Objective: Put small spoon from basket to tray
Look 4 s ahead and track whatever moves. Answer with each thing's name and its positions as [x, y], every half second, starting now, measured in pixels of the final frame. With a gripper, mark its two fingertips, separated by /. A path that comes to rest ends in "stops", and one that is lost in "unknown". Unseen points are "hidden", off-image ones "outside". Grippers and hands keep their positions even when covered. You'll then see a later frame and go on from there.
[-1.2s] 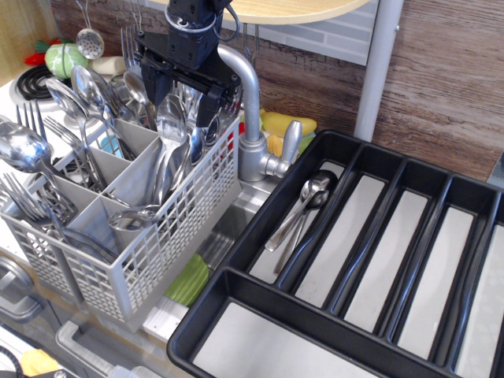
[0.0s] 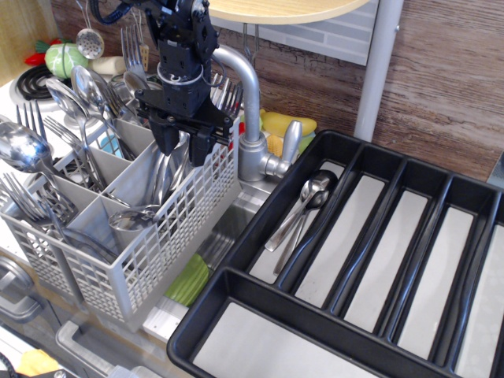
small silver spoon: [184, 171] [183, 169] [184, 137] [243, 94] [278, 133] [285, 169] [280, 190] [279, 211] [280, 221]
larger silver spoon: [146, 216] [146, 211] [135, 205] stops
black robot gripper: [168, 154]/[197, 165] [192, 148]/[201, 151] [205, 105]/[214, 107] [273, 56]/[282, 58] [299, 88]/[309, 87] [299, 122]/[309, 119] [291, 145]/[302, 143] [289, 157]/[315, 149] [285, 159]/[332, 144]

